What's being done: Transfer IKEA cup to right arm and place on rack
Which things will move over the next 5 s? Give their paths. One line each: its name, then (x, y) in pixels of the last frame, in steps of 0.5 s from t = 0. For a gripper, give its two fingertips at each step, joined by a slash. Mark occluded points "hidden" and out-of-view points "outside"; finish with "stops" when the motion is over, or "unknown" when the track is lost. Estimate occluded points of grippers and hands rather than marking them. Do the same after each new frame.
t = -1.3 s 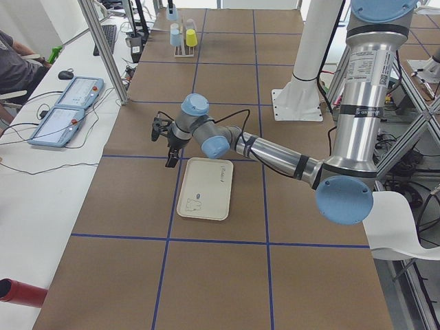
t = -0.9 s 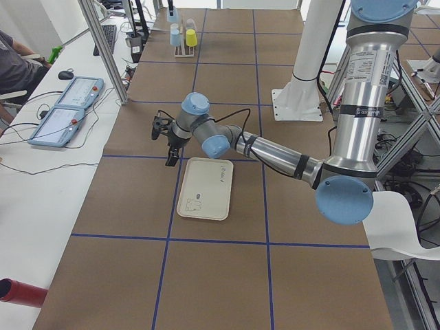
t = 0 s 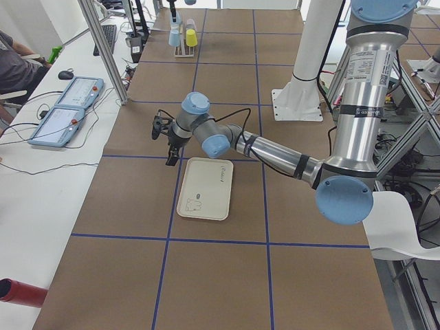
robot's left gripper: (168, 164)/(170, 146) (168, 164)/(170, 146) (170, 168)/(172, 150) (173, 189)/(179, 170) (180, 211)/(185, 189) (191, 213)/(193, 190) (198, 209)/(201, 186) (204, 208)/(206, 185) (207, 207)/(209, 184) (210, 203)/(211, 179) (211, 210)/(212, 186)
robot's right gripper: (175, 23)/(174, 19) (176, 23)/(174, 18) (174, 20)/(172, 15) (177, 7)/(176, 1) (191, 3)/outside (199, 7)/(198, 2) (204, 8)/(204, 3) (207, 9)/(207, 4) (212, 10)/(211, 5) (212, 10)/(211, 5) (213, 6)/outside

